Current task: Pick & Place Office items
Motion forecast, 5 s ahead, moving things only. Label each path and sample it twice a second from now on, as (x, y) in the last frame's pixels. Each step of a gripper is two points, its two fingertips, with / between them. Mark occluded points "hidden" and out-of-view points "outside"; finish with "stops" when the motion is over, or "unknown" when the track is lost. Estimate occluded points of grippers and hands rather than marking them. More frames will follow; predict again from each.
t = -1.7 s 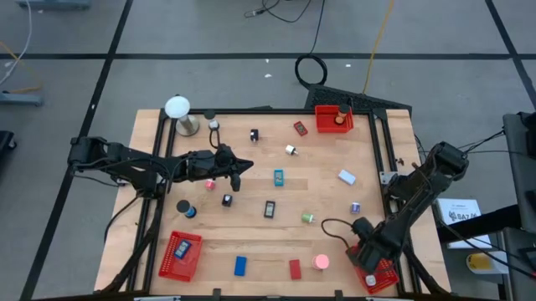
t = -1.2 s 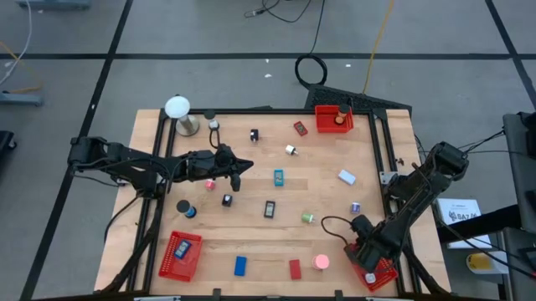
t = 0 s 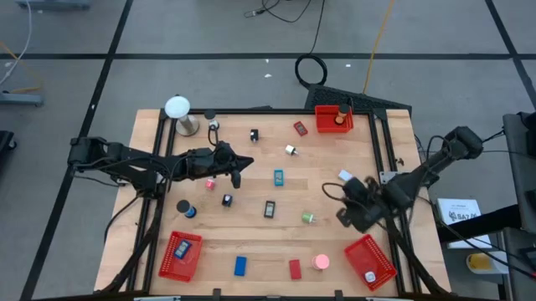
teal rectangular eraser: (279, 177) (279, 177) (279, 177) (279, 177) (279, 177) hidden hidden hidden hidden (273, 159) (272, 145)
robot's left gripper: (254, 159)/(254, 160) (253, 159)/(254, 160) (253, 159)/(254, 160) (253, 159)/(254, 160) (253, 159)/(254, 160) (254, 159)/(254, 159) (254, 160)/(254, 161) (253, 160)/(253, 161) (248, 156)/(249, 156) (238, 143)/(238, 143) (243, 134)/(242, 138)
robot's right gripper: (341, 196)/(341, 195) (317, 179)/(317, 179) (318, 173)/(318, 172) (312, 176)/(312, 176) (301, 186)/(302, 184) (276, 184)/(285, 180) (274, 180)/(287, 175) (274, 183)/(286, 178) (278, 182)/(284, 179) (272, 165)/(276, 161) (275, 151)/(275, 147)

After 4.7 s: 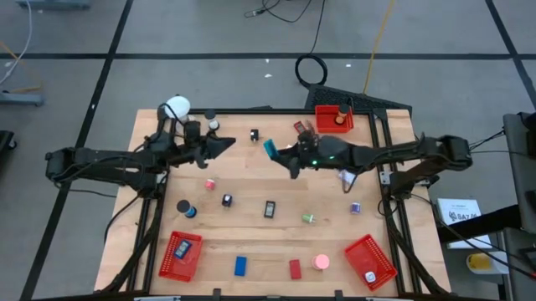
teal rectangular eraser: (271, 150) (273, 142) (278, 141) (277, 145) (276, 150) (276, 154) (276, 157) (264, 158) (235, 190) (199, 242) (182, 260)
robot's left gripper: (235, 138)/(235, 139) (256, 133)/(254, 140) (275, 136)/(273, 143) (276, 138)/(275, 145) (277, 143)/(276, 149) (277, 147)/(276, 153) (283, 149)/(282, 154) (277, 147)/(277, 151) (240, 183)/(243, 186) (206, 239)/(211, 242) (185, 251)/(192, 253)
robot's right gripper: (272, 155)/(274, 152) (276, 150)/(275, 145) (278, 150)/(276, 145) (278, 153)/(276, 148) (277, 158)/(275, 153) (277, 163)/(275, 157) (277, 166)/(275, 161) (277, 166)/(274, 159) (274, 173)/(274, 166) (275, 171)/(275, 171) (275, 171)/(275, 171)

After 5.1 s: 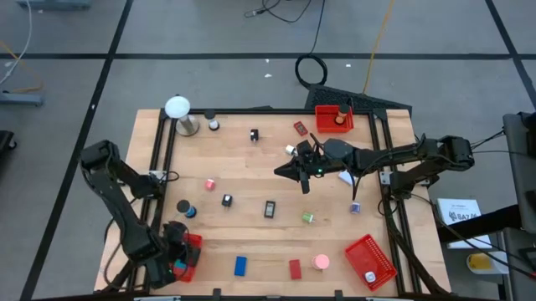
teal rectangular eraser: (180, 262) (183, 257) hidden hidden (193, 251) stops
robot's left gripper: (185, 251)/(193, 253) (187, 241)/(194, 243) (191, 243)/(200, 247) (188, 243)/(198, 248) (195, 245)/(195, 245) (209, 220)/(210, 220) (242, 200)/(242, 200) (251, 183)/(251, 184) (243, 189)/(245, 192) (220, 194)/(231, 199) (220, 196)/(231, 200)
robot's right gripper: (275, 171)/(275, 171) (274, 170)/(274, 170) (274, 168)/(274, 168) (274, 168)/(274, 168) (274, 168)/(274, 168) (274, 169)/(274, 169) (291, 174)/(291, 174) (314, 184)/(314, 184) (315, 181)/(315, 181) (313, 172)/(313, 171) (310, 170)/(311, 170)

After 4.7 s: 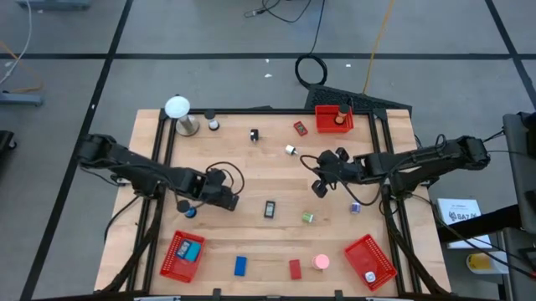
robot's left gripper: (220, 194)/(232, 199) (223, 197)/(231, 200) (229, 203)/(239, 207) (227, 205)/(234, 209) (258, 176)/(262, 182) (281, 181)/(284, 188) (277, 182)/(281, 194) (269, 180)/(271, 185) (255, 180)/(255, 181) (247, 178)/(247, 179) (246, 179)/(246, 179)
robot's right gripper: (312, 171)/(312, 170) (310, 170)/(311, 170) (310, 170)/(310, 170) (310, 170)/(310, 170) (310, 169)/(311, 169) (311, 167)/(312, 167) (312, 166)/(312, 166) (307, 168)/(308, 167) (298, 178)/(298, 177) (294, 181)/(299, 175) (288, 182)/(295, 170)

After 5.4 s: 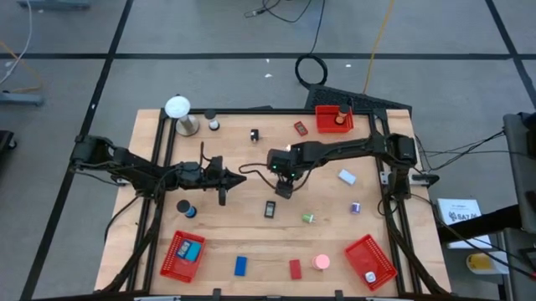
robot's right gripper: (279, 187)/(285, 174) (280, 190)/(283, 178) (281, 192)/(284, 181) (279, 190)/(281, 184) (268, 178)/(270, 172) (272, 174)/(275, 168) (271, 179)/(273, 172) (270, 180)/(274, 170) (284, 176)/(289, 170) (286, 174)/(289, 172) (278, 179)/(288, 171)

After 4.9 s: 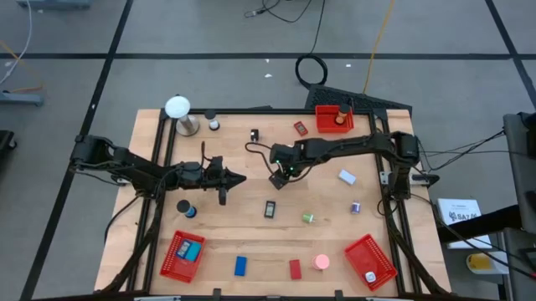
robot's right gripper: (279, 179)/(288, 172) (278, 182)/(286, 174) (282, 179)/(286, 176) (292, 194)/(302, 186) (293, 198)/(303, 189) (295, 199)/(302, 192) (296, 199)/(302, 194) (330, 209)/(336, 204) (364, 247)/(370, 241) (375, 266)/(381, 260) (379, 270)/(385, 264)

